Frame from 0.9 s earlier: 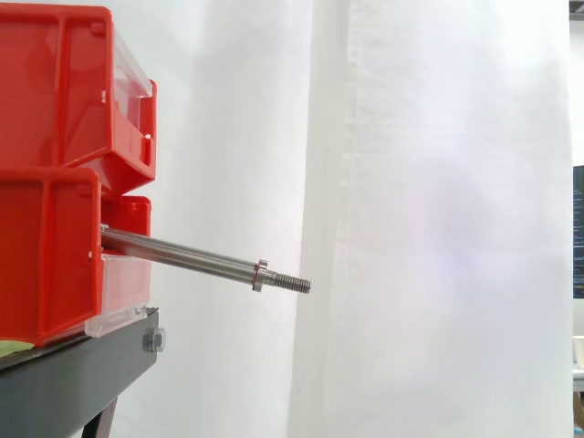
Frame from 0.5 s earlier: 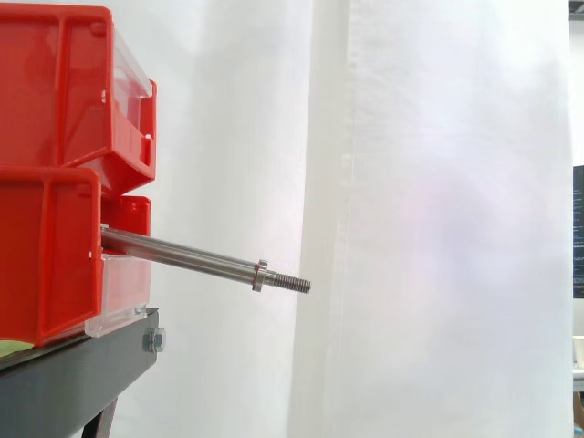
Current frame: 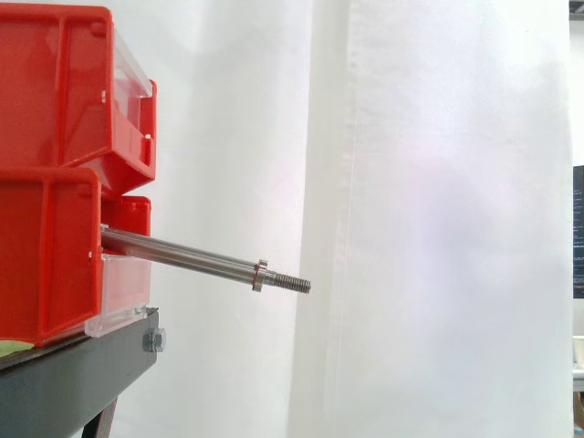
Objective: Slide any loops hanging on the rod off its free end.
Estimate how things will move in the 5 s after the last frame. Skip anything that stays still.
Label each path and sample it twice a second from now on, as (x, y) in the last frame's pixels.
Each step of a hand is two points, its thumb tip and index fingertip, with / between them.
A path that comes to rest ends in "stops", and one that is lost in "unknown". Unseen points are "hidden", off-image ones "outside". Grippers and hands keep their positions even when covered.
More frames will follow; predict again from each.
robot hand with glowing fingertips: outside outside outside (582, 254)/(572, 283) (555, 237)/(536, 264) (524, 220)/(495, 243) (482, 162)/(450, 183) (473, 144)/(438, 162) stops

